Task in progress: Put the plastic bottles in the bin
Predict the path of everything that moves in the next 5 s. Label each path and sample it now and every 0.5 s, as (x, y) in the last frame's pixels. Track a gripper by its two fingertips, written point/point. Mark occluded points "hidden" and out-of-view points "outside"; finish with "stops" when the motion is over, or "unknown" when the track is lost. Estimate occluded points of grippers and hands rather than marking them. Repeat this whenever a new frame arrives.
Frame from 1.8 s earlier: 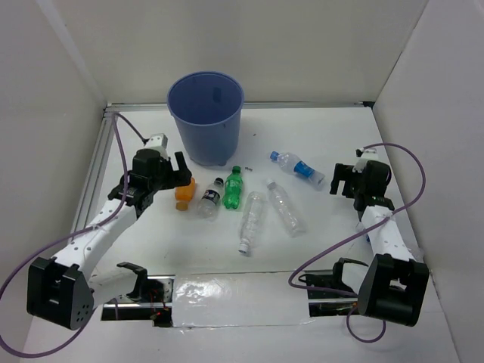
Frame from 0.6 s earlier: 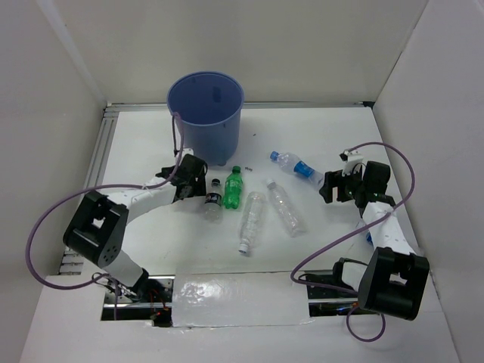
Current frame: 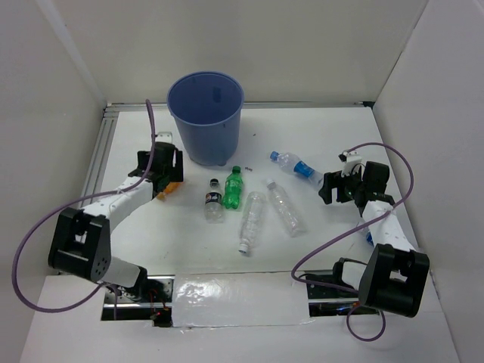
orange bottle: (171, 186) (169, 186) (167, 159) (191, 118) (211, 114) hidden hidden hidden hidden hidden hidden
small bottle with black label: (213, 201) (213, 201) (213, 201) (213, 201) (213, 201) (213, 201) (213, 201) (213, 199) (214, 196) (218, 192) hidden
blue-label bottle with blue cap: (299, 169) (299, 169) (299, 169) (298, 169) (298, 168) (298, 166) (291, 123) (242, 83) hidden hidden hidden
robot's left gripper: (150, 173)/(175, 172) (158, 180)/(180, 184) (154, 169)/(173, 169) (186, 87)/(204, 89) (192, 95)/(217, 96) (180, 157)/(205, 164) (190, 197)/(214, 200) (194, 203)/(217, 206) (197, 201)/(219, 204) (210, 196)/(223, 201) (211, 93)/(228, 95)
robot's right gripper: (320, 192)/(340, 187) (320, 192)/(340, 187) (326, 192)/(329, 191) (314, 186)/(330, 177) (303, 164)/(319, 152) (291, 173)/(305, 162) (295, 153)/(298, 150) (234, 75)/(236, 69) (203, 101)/(213, 82) (277, 121)/(292, 107) (283, 197)/(295, 186)

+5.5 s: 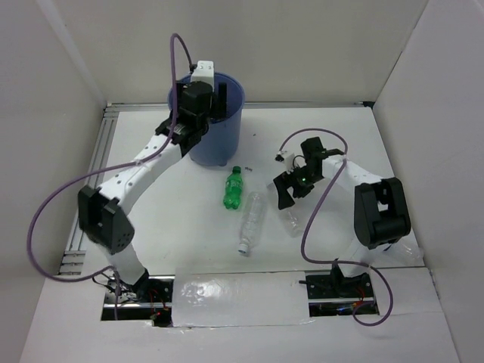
clear bottle with white cap: (252, 222) (252, 222) (255, 219) (260, 215) (266, 213) (251, 174) (230, 125) (210, 77) hidden hidden (195, 121)
clear bottle with white cap: (284, 208) (292, 149) (263, 113) (199, 109) (197, 113) (199, 114) (199, 114) (199, 114) hidden hidden hidden
robot's left gripper: (191, 99)/(219, 101) (221, 198)/(243, 211) (236, 225)/(256, 238) (236, 224)/(258, 237) (259, 205)/(284, 209) (249, 212)/(273, 212) (256, 205)/(265, 206) (210, 81)/(221, 77) (182, 93)/(205, 82) (215, 103)/(243, 107) (216, 179)/(240, 188)
robot's right gripper: (279, 208)/(293, 197) (284, 192)/(293, 186) (248, 77)/(258, 65) (188, 98)/(202, 78) (280, 91)/(301, 82) (329, 138)/(350, 138) (345, 155)/(362, 152) (352, 179)/(362, 175) (355, 194)/(374, 180) (371, 237)/(382, 219) (368, 258)/(375, 245)

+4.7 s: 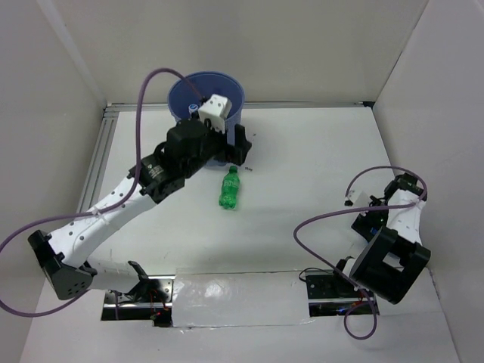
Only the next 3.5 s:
small bottle with black label: hidden (217, 113) (217, 113) (217, 113) (216, 113) (207, 113) (207, 113) hidden
green bottle: (230, 188) (230, 188) (230, 188) (231, 188) (231, 187) (233, 184) (260, 125) (209, 112)
blue-label bottle with white cap: (390, 243) hidden (296, 115) (255, 100) (212, 98) (216, 121) hidden hidden
robot's left gripper: (223, 133)/(250, 143) (215, 181)/(238, 190) (209, 192)/(232, 201) (207, 198)/(230, 206) (215, 190)/(238, 198) (222, 189)/(236, 194) (245, 127)/(262, 134) (196, 98)/(218, 97)
robot's right gripper: (371, 246)/(383, 227) (367, 249)/(374, 236) (316, 142)/(323, 126) (226, 78)/(232, 57) (198, 99)/(206, 76) (289, 98)/(298, 91) (314, 170)/(323, 166) (312, 177)/(327, 170)

